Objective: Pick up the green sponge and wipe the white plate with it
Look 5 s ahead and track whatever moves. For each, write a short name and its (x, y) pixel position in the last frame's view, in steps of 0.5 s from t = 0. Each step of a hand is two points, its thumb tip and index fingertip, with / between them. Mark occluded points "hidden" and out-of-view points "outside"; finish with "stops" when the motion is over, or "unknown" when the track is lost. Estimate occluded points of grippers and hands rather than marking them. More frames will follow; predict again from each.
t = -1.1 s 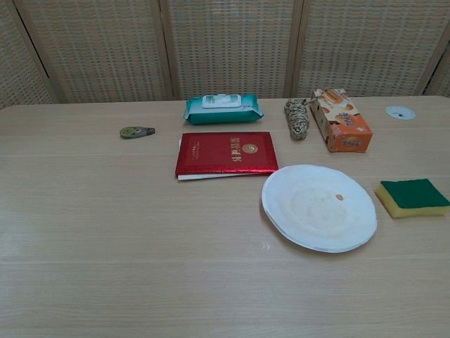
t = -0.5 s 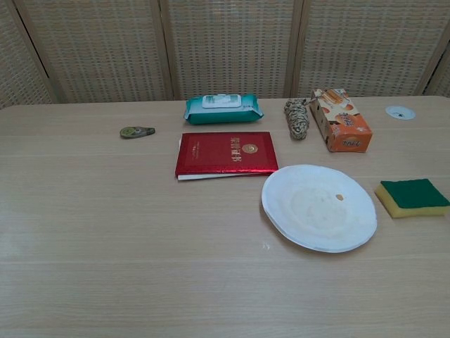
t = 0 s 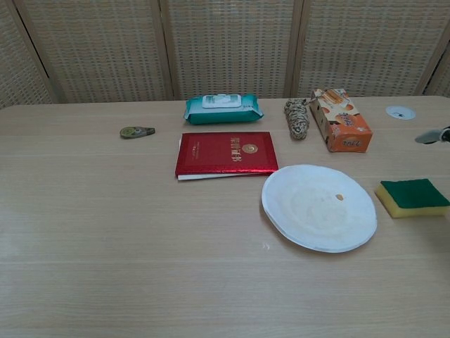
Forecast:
green and yellow sponge: (413, 198) (413, 198) (413, 201) (405, 180) (361, 163) (359, 167) (355, 181) (354, 190) (356, 190) (354, 187) (358, 166)
robot hand: (449, 189)/(417, 140) (449, 208)/(401, 163) (439, 215)/(399, 183) (418, 191)/(390, 161) (371, 177)/(345, 147) (377, 175)/(345, 154) (374, 187)/(343, 168) (367, 199)/(340, 177) (363, 205)/(340, 179) (356, 209)/(338, 180) (360, 183)/(339, 157)

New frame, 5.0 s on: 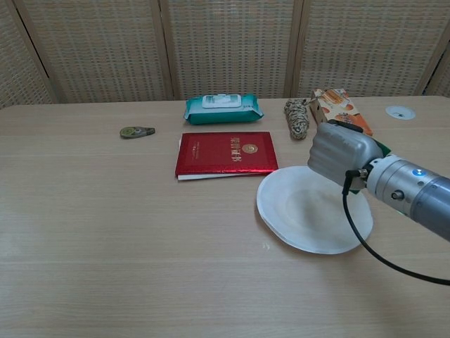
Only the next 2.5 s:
green and yellow sponge: (358, 166) (348, 183) (349, 187) (350, 187) (372, 160) (384, 171)
robot hand: (360, 183)/(339, 157) (349, 206)/(333, 176) (347, 213)/(335, 178) (349, 213)/(337, 178) (388, 172)/(361, 148) (405, 183)/(364, 145)

